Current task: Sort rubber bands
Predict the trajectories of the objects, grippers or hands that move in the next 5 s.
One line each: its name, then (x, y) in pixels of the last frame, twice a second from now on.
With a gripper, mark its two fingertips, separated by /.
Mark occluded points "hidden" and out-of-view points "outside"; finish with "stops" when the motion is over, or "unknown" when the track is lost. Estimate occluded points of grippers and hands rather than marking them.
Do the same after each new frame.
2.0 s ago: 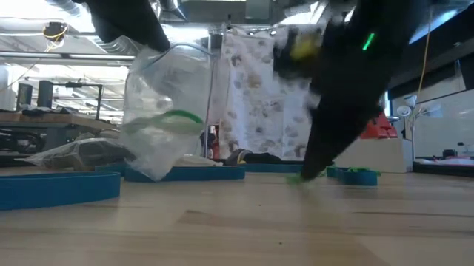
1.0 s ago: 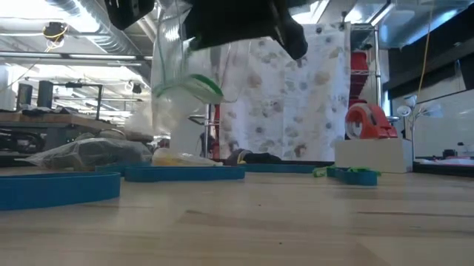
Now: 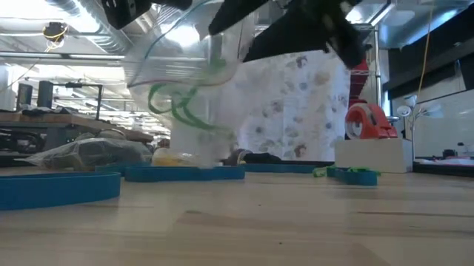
clear plastic zip bag: (191, 78) (202, 83) (212, 88) (221, 94) (223, 101) (222, 108) (179, 91) (100, 89) (84, 100) (115, 108) (120, 102)
green rubber band: (199, 112) (206, 124) (213, 137) (221, 146) (228, 147) (238, 146) (192, 135) (95, 139) (73, 148) (105, 153) (115, 154)
green rubber band: (182, 90) (194, 109) (205, 127) (216, 142) (225, 144) (236, 142) (192, 132) (98, 136) (75, 146) (105, 153) (112, 155)
robot's left gripper: (188, 5)/(188, 5) (151, 64)/(151, 64) (152, 31)/(152, 29) (169, 16)/outside (187, 42)/(199, 19) (184, 86)/(195, 74) (173, 68)/(173, 68) (115, 41)/(115, 41) (98, 61)/(98, 61) (96, 68)/(96, 68) (103, 66)/(103, 66)
robot's right gripper: (215, 33)/(238, 58) (253, 75)/(254, 75) (229, 72)/(230, 72) (230, 69)/(230, 69) (229, 74)/(229, 74) (223, 74)/(224, 74) (222, 71)/(223, 71) (121, 74)/(121, 74) (121, 109)/(127, 113) (195, 108)/(210, 112) (178, 80)/(191, 90)

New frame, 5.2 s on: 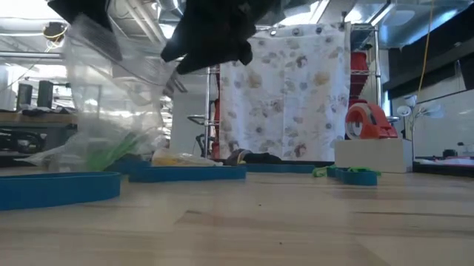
clear plastic zip bag: (115, 96) (102, 95) (99, 93) (96, 91) (103, 88) (118, 84) (129, 83) (123, 85) (120, 85) (118, 85) (116, 85)
green rubber band: (113, 154) (102, 154) (100, 154) (98, 154) (109, 153) (128, 152) (138, 152) (133, 153) (131, 154) stops
green rubber band: (110, 155) (99, 155) (97, 155) (96, 155) (106, 155) (125, 155) (135, 155) (129, 156) (128, 157) stops
green rubber band: hidden hidden hidden (236, 163) (204, 112) (153, 27) (137, 52) (118, 126) (113, 140) (111, 141) (108, 141)
robot's left gripper: (121, 61)/(121, 61) (118, 62)/(118, 62) (117, 61)/(117, 61) (118, 61)/(118, 61) (124, 58)/(124, 58) (144, 52)/(144, 52) stops
robot's right gripper: (166, 60)/(180, 72) (225, 84)/(234, 86) (220, 160)/(232, 159) (229, 177)/(232, 176) (219, 75)/(220, 75) (164, 10)/(165, 11) (156, 35)/(164, 42) outside/(206, 5) (299, 60)/(302, 60) (317, 125)/(321, 124) (321, 136)/(325, 134)

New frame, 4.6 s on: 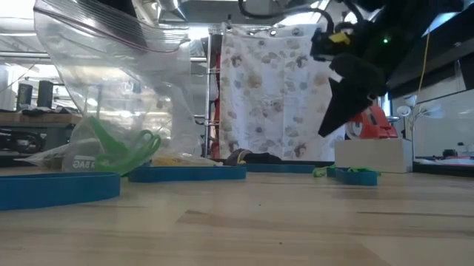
clear plastic zip bag: (117, 85) (115, 85) (112, 84) (112, 84) (111, 84) (110, 84) (110, 84) (124, 80) (150, 78) (142, 81) (132, 81)
green rubber band: (130, 154) (128, 154) (127, 154) (126, 154) (125, 154) (125, 154) (125, 154) (141, 151) (166, 143) (157, 148) (146, 151)
green rubber band: (126, 157) (124, 157) (123, 157) (122, 157) (121, 157) (121, 157) (121, 157) (137, 154) (161, 147) (153, 151) (141, 154)
green rubber band: (110, 141) (108, 141) (105, 141) (104, 141) (103, 141) (103, 141) (104, 141) (118, 137) (146, 129) (135, 136) (124, 138)
green rubber band: (324, 171) (324, 171) (324, 171) (324, 171) (322, 169) (311, 160) (283, 100) hidden hidden (120, 111) (102, 111)
robot's left gripper: (147, 52)/(147, 52) (145, 50)/(145, 50) (145, 50)/(145, 50) (145, 50)/(145, 50) (145, 51)/(145, 51) (146, 50)/(146, 50) (146, 50)/(146, 50) (158, 43)/(158, 43) (179, 31)/(179, 31) (177, 34)/(177, 34) (167, 39)/(167, 39)
robot's right gripper: (320, 133)/(324, 132) (322, 136)/(325, 134) (319, 135)/(323, 134) (318, 149)/(317, 146) (319, 181)/(317, 178) (300, 152)/(300, 152) (276, 80)/(276, 80) outside outside outside (307, 67)/(309, 70)

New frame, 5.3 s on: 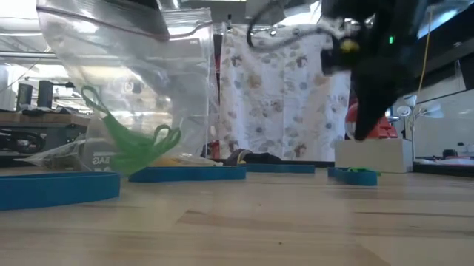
clear plastic zip bag: (133, 81) (132, 81) (139, 80) (147, 78) (155, 74) (158, 73) (156, 74) (155, 74) (151, 74) stops
green rubber band: (147, 151) (146, 151) (155, 147) (164, 143) (176, 138) (179, 136) (176, 138) (175, 139) (171, 140) stops
green rubber band: (142, 154) (141, 154) (151, 151) (160, 147) (171, 142) (174, 140) (172, 142) (170, 142) (167, 144) stops
green rubber band: (124, 138) (124, 138) (133, 135) (142, 131) (154, 126) (157, 126) (154, 129) (152, 129) (148, 131) stops
green rubber band: (104, 112) (102, 111) (111, 108) (121, 105) (131, 100) (134, 99) (132, 102) (130, 102) (124, 102) stops
green rubber band: (358, 170) (358, 170) hidden hidden hidden hidden (173, 117) (175, 115) (172, 116) stops
green rubber band: (372, 173) (372, 173) (372, 173) (372, 173) (372, 173) (372, 173) (372, 173) (372, 173) (372, 173) (372, 172) (357, 154)
robot's left gripper: (167, 39)/(167, 39) (167, 39)/(167, 39) (167, 38)/(167, 38) (170, 36)/(170, 36) (186, 23)/(186, 23) stops
robot's right gripper: (356, 139)/(356, 138) (355, 172)/(353, 169) (343, 155)/(343, 155) outside outside outside (318, 47)/(322, 52) (375, 146)/(384, 145) (357, 166)/(375, 166) (366, 177)/(374, 177) (356, 171)/(356, 171)

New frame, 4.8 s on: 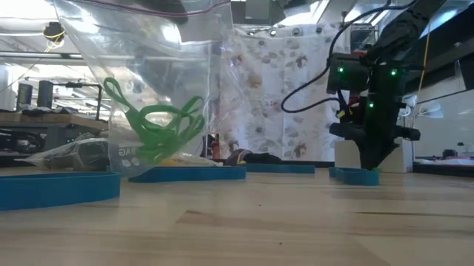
clear plastic zip bag: (150, 74) (150, 74) (152, 72) (172, 66) (151, 59) (118, 57) (77, 73) (36, 90) (39, 87) (40, 83) (49, 77)
green rubber band: (170, 140) (171, 140) (173, 139) (192, 130) (169, 118) (131, 111) (73, 125) (15, 139) (16, 137) (16, 134) (27, 128)
green rubber band: (166, 144) (167, 143) (168, 143) (188, 134) (165, 122) (126, 114) (69, 128) (12, 142) (13, 140) (13, 137) (22, 131)
green rubber band: (147, 132) (147, 131) (149, 130) (170, 123) (147, 112) (108, 105) (58, 120) (7, 134) (9, 134) (9, 131) (13, 124)
green rubber band: (123, 103) (123, 103) (125, 102) (152, 99) (126, 86) (87, 77) (46, 102) (6, 127) (7, 126) (7, 123) (9, 113)
green rubber band: (171, 116) (171, 116) (173, 115) (194, 108) (169, 98) (128, 92) (73, 110) (18, 127) (19, 126) (19, 122) (31, 113)
green rubber band: (371, 171) (339, 132) hidden (197, 2) (169, 46) (130, 93) (74, 109) (19, 124) (20, 123) (20, 118) (31, 107)
robot's left gripper: (185, 22)/(185, 22) (185, 22)/(185, 22) (186, 21)/(186, 21) (200, 17)/(200, 17) (199, 6)/(199, 6) outside (84, 21)/(84, 21) (46, 47)/(46, 47) (46, 38)/(46, 38) (47, 32)/(47, 32) (60, 19)/(60, 19)
robot's right gripper: (365, 176)/(365, 176) (323, 120)/(323, 120) outside outside outside outside (186, 27)/(197, 37) (191, 141)/(196, 140) (199, 177)/(199, 176) (181, 100)/(181, 100) outside

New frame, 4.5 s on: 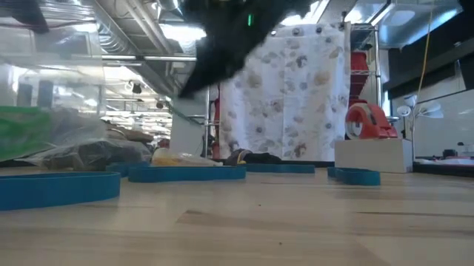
clear plastic zip bag: (40, 83) (49, 77) (58, 71) (62, 67) (57, 67) (44, 70) (31, 74) (24, 73) (26, 70) (26, 82) (26, 92)
green rubber band: (16, 134) (27, 128) (37, 121) (42, 116) (38, 117) (25, 119) (10, 116) (5, 115) (5, 116) (6, 131) (4, 145)
green rubber band: (13, 137) (22, 131) (32, 125) (36, 121) (33, 122) (21, 123) (8, 119) (4, 118) (4, 119) (4, 134) (4, 148)
green rubber band: (9, 131) (13, 124) (18, 117) (20, 112) (18, 114) (13, 117) (6, 115) (3, 114) (3, 115) (4, 130) (3, 143)
green rubber band: (7, 123) (9, 113) (12, 104) (13, 97) (12, 101) (9, 108) (4, 108) (2, 108) (2, 109) (3, 124) (2, 137)
green rubber band: (19, 122) (31, 113) (43, 103) (50, 97) (46, 99) (31, 105) (12, 106) (7, 106) (7, 107) (7, 122) (6, 134)
green rubber band: (20, 118) (31, 107) (42, 97) (48, 90) (45, 93) (33, 101) (14, 103) (8, 103) (8, 104) (8, 119) (7, 132)
green rubber band: (182, 112) hidden hidden hidden hidden (34, 98) (13, 101) (7, 100) (8, 101) (8, 117) (7, 129)
robot's left gripper: (47, 32)/(47, 32) (60, 19)/(60, 19) outside outside outside (80, 7)/(80, 7) (30, 33)/(30, 33) (27, 29)/(27, 29) (27, 23)/(27, 23) (25, 40)/(25, 40) (37, 51)/(37, 51)
robot's right gripper: (181, 100)/(181, 100) outside outside outside outside outside (144, 51)/(154, 56) (158, 160)/(168, 160) (168, 174)/(173, 173) (157, 117)/(157, 117) outside

